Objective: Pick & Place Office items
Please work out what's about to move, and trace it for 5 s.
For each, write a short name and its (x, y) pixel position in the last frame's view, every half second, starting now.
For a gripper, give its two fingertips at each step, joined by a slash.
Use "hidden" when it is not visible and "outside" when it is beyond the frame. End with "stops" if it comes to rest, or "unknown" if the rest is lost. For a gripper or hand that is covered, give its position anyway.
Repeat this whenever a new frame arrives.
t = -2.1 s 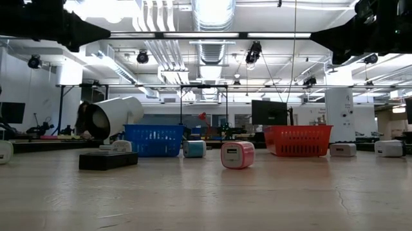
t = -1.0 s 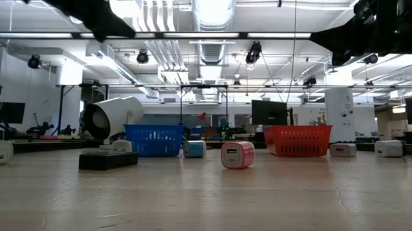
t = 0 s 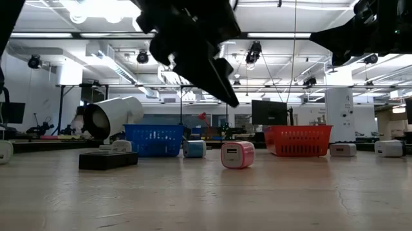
pink USB charger: (238, 155) (239, 155) (238, 155) (237, 154) (236, 154) (236, 154) (236, 154) (238, 132) (185, 63) (126, 31) hidden
robot's left gripper: (235, 103)/(223, 98) (241, 135)/(224, 135) (245, 136)/(225, 139) (253, 147)/(230, 155) (235, 155)/(219, 160) (244, 145)/(232, 143) (240, 156)/(232, 154) (243, 144)/(238, 143) (198, 35)/(196, 31) (120, 25)/(119, 20) (114, 40)/(115, 35)
robot's right gripper: (310, 38)/(310, 38) (309, 39)/(309, 39) (309, 40)/(309, 40) (305, 48)/(305, 48) stops

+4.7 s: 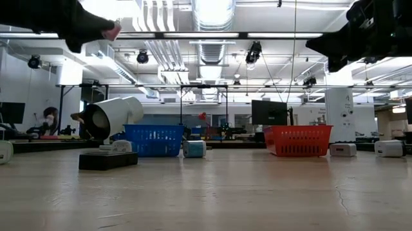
robot's left gripper: (114, 32)/(114, 27) (123, 60)/(125, 58) (161, 120)/(162, 123) (158, 130)/(159, 135) (156, 77)/(159, 74) (121, 49)/(121, 48) (112, 46)/(112, 46) (108, 39)/(108, 39) (107, 44)/(107, 44) (107, 46)/(108, 46) (107, 48)/(108, 48)
robot's right gripper: (306, 45)/(306, 45) (304, 40)/(304, 40) (302, 45)/(302, 45) (302, 45)/(302, 45) (302, 44)/(302, 44) (302, 43)/(302, 43) (302, 44)/(302, 44) (299, 51)/(299, 51) (254, 35)/(254, 35) (170, 33)/(162, 36) (132, 54)/(108, 60)

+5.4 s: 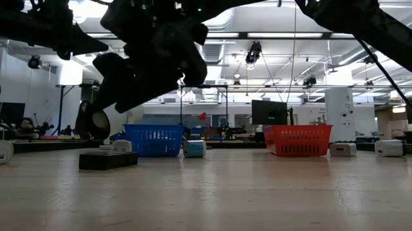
flat black box: (108, 160) (108, 160) (107, 160) (112, 121) (130, 27) (186, 32) (237, 65) (268, 98) (289, 119) (293, 123) (294, 124)
robot's left gripper: (108, 48)/(108, 48) (110, 51)/(110, 51) (110, 52)/(110, 51) (110, 52)/(110, 51) (110, 52)/(110, 52) (110, 53)/(110, 52) stops
robot's right gripper: (123, 100)/(100, 100) (128, 144)/(105, 140) (136, 157)/(117, 155) (135, 128)/(123, 133) (140, 16)/(128, 24) (191, 33)/(188, 38) (244, 70)/(245, 72) (279, 105)/(280, 105) (296, 123)/(297, 122) (299, 126)/(299, 124) (300, 128)/(300, 126)

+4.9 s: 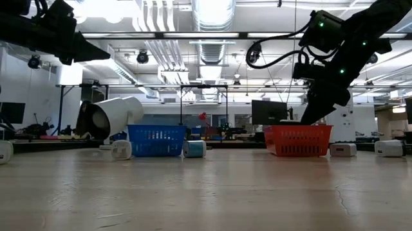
robot's left gripper: (110, 57)/(110, 57) (110, 54)/(110, 54) (111, 47)/(111, 47) (112, 46)/(112, 46) (114, 46)/(114, 46) (119, 49)/(119, 49) (120, 47)/(120, 47) stops
robot's right gripper: (300, 127)/(300, 125) (300, 128)/(303, 127) (290, 104)/(294, 104) (308, 41)/(307, 46) (329, 33)/(328, 34) (324, 62)/(324, 62) (319, 73)/(319, 73) (318, 69)/(318, 69) (313, 63)/(313, 63) (304, 67)/(304, 68) (330, 91)/(330, 92)

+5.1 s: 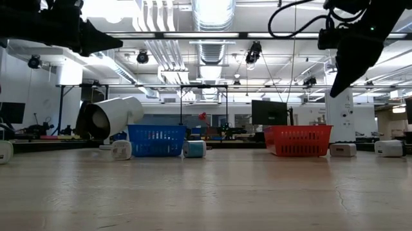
green and white USB charger: (1, 152) (1, 152) (1, 152) (1, 152) (1, 152) (1, 152) (1, 152) (1, 152) (2, 152) (13, 143) (64, 98)
robot's left gripper: (123, 44)/(123, 44) (123, 44)/(123, 44) (123, 35)/(122, 35) (121, 60)/(121, 60) (83, 90)/(84, 89) (39, 95)/(12, 85) (50, 119)/(6, 116) (23, 140)/outside (14, 152)/outside (1, 165)/outside (97, 89)/(78, 86)
robot's right gripper: (332, 95)/(333, 96) (314, 76)/(313, 81) (299, 35)/(297, 40) (298, 40)/(297, 42) (298, 37)/(297, 39) (298, 38)/(297, 40) (297, 41)/(296, 43) stops

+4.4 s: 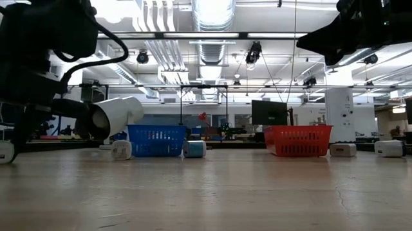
green and white USB charger: (3, 152) (53, 107) (104, 62) (110, 72) (112, 64) (128, 74) (151, 109) hidden hidden hidden hidden
robot's left gripper: (2, 164)/outside (73, 109)/(49, 106) (127, 54)/(118, 48) (117, 80)/(113, 76) (117, 79)/(114, 75) (135, 45)/(135, 41) (157, 107)/(157, 107) (165, 136)/(165, 138) (164, 108)/(166, 109) (148, 20)/(148, 17) (140, 33)/(140, 32)

